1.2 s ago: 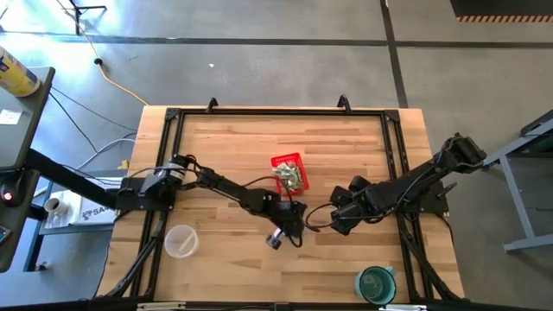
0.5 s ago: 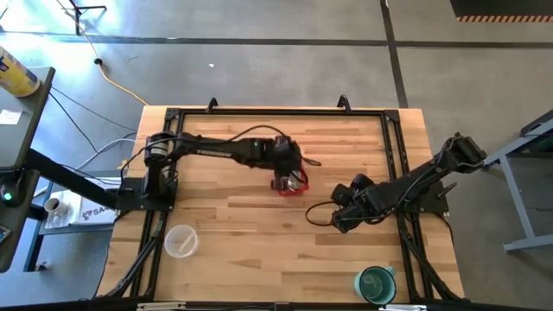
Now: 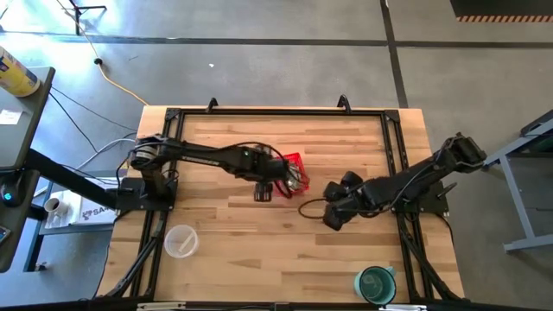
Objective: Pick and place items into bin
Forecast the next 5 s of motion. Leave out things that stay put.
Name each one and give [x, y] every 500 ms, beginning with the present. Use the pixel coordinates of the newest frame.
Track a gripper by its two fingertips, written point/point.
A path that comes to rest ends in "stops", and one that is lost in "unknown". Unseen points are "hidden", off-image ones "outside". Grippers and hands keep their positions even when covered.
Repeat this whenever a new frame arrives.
robot's left gripper: [270, 165]/[270, 180] [261, 163]/[263, 171] [268, 182]/[267, 189] [237, 173]/[236, 179] [218, 174]/[217, 179] [215, 184]/[215, 188] stops
robot's right gripper: [326, 209]/[336, 189] [330, 186]/[337, 165] [352, 187]/[349, 169] [374, 181]/[366, 164] [370, 179]/[366, 162] [360, 176]/[365, 166] [362, 187]/[366, 177] stops

